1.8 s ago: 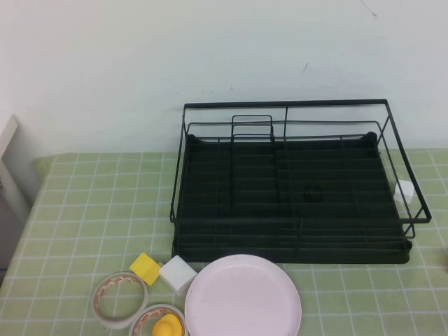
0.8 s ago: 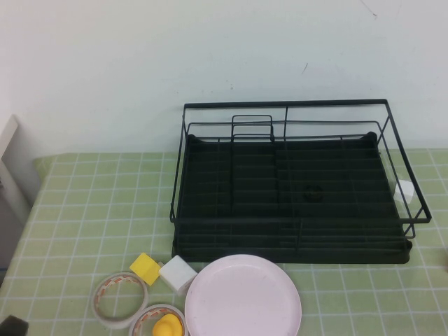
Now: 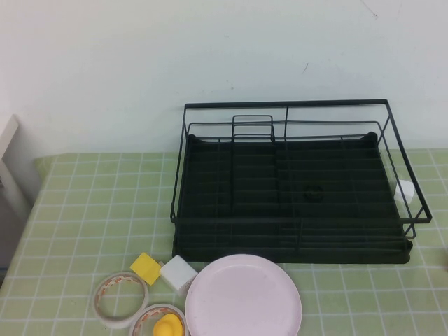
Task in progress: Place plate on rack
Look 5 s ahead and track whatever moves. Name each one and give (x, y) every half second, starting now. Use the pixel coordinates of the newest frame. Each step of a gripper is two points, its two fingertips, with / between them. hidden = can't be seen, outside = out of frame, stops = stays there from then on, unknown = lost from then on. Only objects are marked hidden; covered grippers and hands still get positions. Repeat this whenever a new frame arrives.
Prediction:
pale pink plate: (244, 304) (244, 304) (244, 304) (244, 304) (244, 304) (245, 307) (247, 309) (249, 312) (249, 312) (249, 312) (257, 314)
robot's left gripper: outside (104, 269)/(104, 269) (167, 296)/(168, 296) (180, 284)/(204, 287) (181, 292)/(204, 294) (182, 303)/(201, 304) (195, 296)/(195, 296) (184, 283)/(184, 283) (174, 304)/(195, 305) (185, 300)/(207, 303) (203, 303)/(223, 307)

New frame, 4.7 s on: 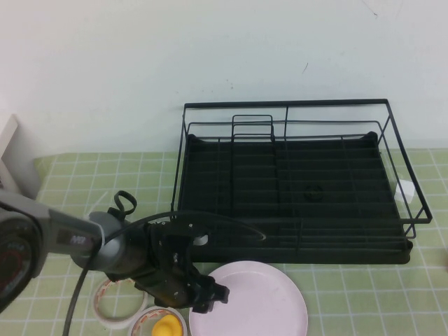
pale pink plate: (249, 312) (262, 316) (278, 324) (297, 312) (293, 234) (286, 214) (281, 207) (277, 200) (263, 190) (247, 180) (253, 190)
robot's left gripper: (191, 302)/(212, 304) (213, 306)/(224, 308) (229, 305)/(230, 306) (244, 280)/(244, 280) (226, 192)/(227, 193) (207, 169)/(207, 169) (205, 162)/(206, 163) (192, 152)/(193, 152) (180, 142)/(180, 142) (172, 137)/(172, 137) (199, 157)/(199, 157)
robot's right gripper: outside outside outside outside outside (427, 228)/(446, 202) (374, 180)/(379, 162) (347, 175)/(358, 158) (353, 190)/(368, 170) (352, 205)/(362, 185) (312, 213)/(317, 196)

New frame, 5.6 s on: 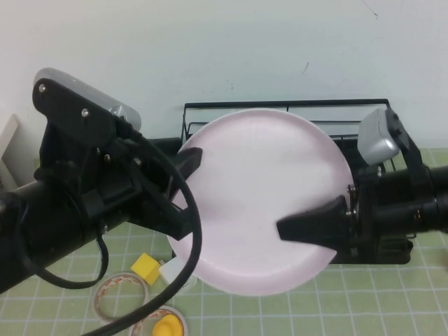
pale pink plate: (260, 202) (255, 141) (251, 80) (251, 101) (252, 112) (253, 136) (254, 150) stops
robot's left gripper: (178, 144)/(195, 153) (12, 98)/(49, 93) outside (89, 283)/(89, 283) (93, 289)/(93, 289) (94, 290)/(94, 290) (93, 290)/(93, 290) (56, 265)/(56, 265) (46, 261)/(46, 261) stops
robot's right gripper: (280, 230)/(286, 215) (298, 137)/(305, 116) (279, 85)/(284, 65) (271, 109)/(277, 95) (273, 120)/(279, 107) (270, 134)/(278, 119) (274, 100)/(277, 90) outside (436, 55)/(436, 54) outside outside

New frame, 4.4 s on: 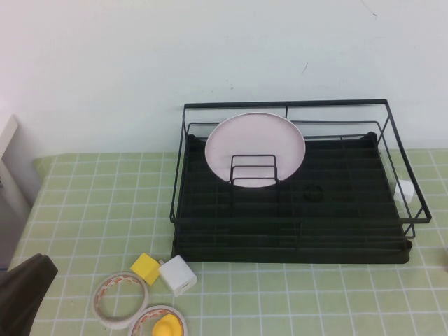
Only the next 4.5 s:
robot's left gripper: (45, 261)/(46, 261) (45, 261)/(45, 261) (45, 261)/(45, 261) (45, 261)/(45, 261) (45, 261)/(45, 261) (45, 261)/(45, 261) (45, 261)/(45, 261) outside outside outside

